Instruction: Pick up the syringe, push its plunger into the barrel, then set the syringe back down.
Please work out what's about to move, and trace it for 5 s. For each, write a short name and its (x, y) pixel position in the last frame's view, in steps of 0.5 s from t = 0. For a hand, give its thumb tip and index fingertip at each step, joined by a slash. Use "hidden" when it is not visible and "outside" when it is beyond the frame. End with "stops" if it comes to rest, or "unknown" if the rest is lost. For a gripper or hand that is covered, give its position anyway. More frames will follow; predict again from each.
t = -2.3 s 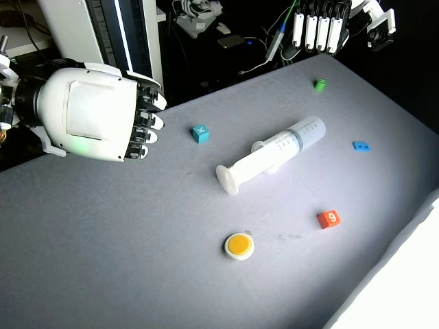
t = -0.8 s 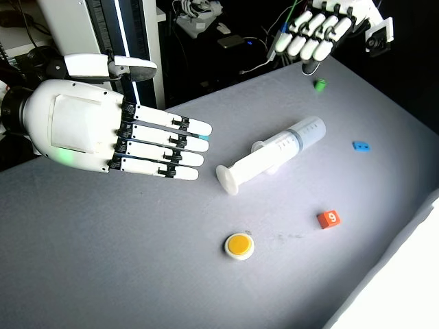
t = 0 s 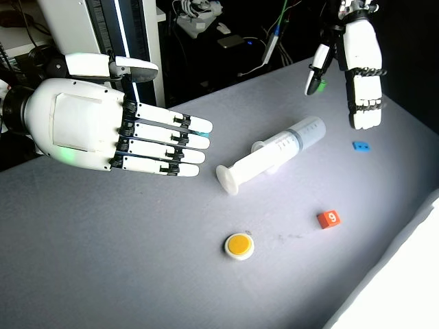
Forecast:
large translucent plastic syringe: (273, 154) (273, 154) (273, 154) (273, 154) (273, 154) (273, 154) (271, 153) (266, 149) (266, 145) (277, 139) (292, 131)
left robot hand: (158, 70)/(212, 127) (158, 70)/(211, 126) (159, 75)/(213, 132) (160, 78)/(213, 134) (162, 78)/(214, 133) (162, 79)/(215, 133) (163, 80)/(216, 136) (166, 80)/(219, 140) (171, 84)/(222, 153) (172, 77)/(220, 166) (194, 69)/(238, 171)
right robot hand: (308, 94)/(356, 127) (289, 93)/(333, 134) (279, 99)/(315, 142) (272, 107)/(302, 153) (269, 119)/(295, 165) (269, 126)/(293, 172) (268, 130)/(287, 170) (262, 127)/(279, 162) (261, 122)/(278, 156) (268, 115)/(290, 151) (280, 107)/(309, 144)

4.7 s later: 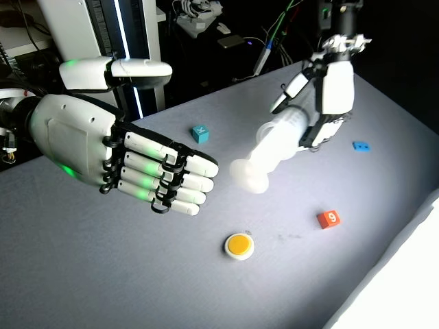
large translucent plastic syringe: (283, 136) (298, 127) (301, 124) (302, 122) (303, 115) (304, 110) (304, 109) (302, 112) (301, 120) (299, 130) (297, 139)
left robot hand: (171, 71)/(217, 169) (209, 68)/(251, 172) (253, 69)/(291, 166) (268, 68)/(301, 160) (274, 63)/(303, 144) (282, 51)/(309, 124) (283, 42)/(312, 113) (269, 17)/(307, 98) (246, 26)/(287, 108) (219, 58)/(257, 134) (197, 84)/(232, 154)
right robot hand: (272, 112)/(296, 149) (285, 104)/(317, 141) (284, 100)/(316, 139) (285, 99)/(315, 137) (286, 98)/(313, 135) (285, 96)/(309, 133) (287, 94)/(309, 131) (288, 87)/(305, 136) (286, 94)/(302, 143) (283, 112)/(299, 151) (281, 126)/(301, 158)

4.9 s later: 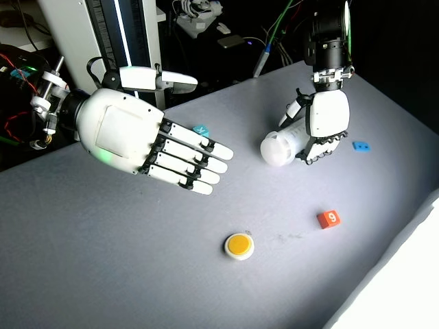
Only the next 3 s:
large translucent plastic syringe: (297, 138) (296, 142) (296, 147) stops
left robot hand: (198, 84)/(233, 155) (194, 84)/(232, 150) (191, 84)/(231, 145) (190, 92)/(207, 131) (188, 100)/(184, 117) (189, 101)/(180, 113) (189, 100)/(180, 112)
right robot hand: (281, 126)/(297, 157) (281, 125)/(314, 163) (281, 123)/(332, 169) (305, 91)/(315, 116) (328, 59)/(299, 63) (331, 51)/(293, 47) (329, 48)/(289, 41)

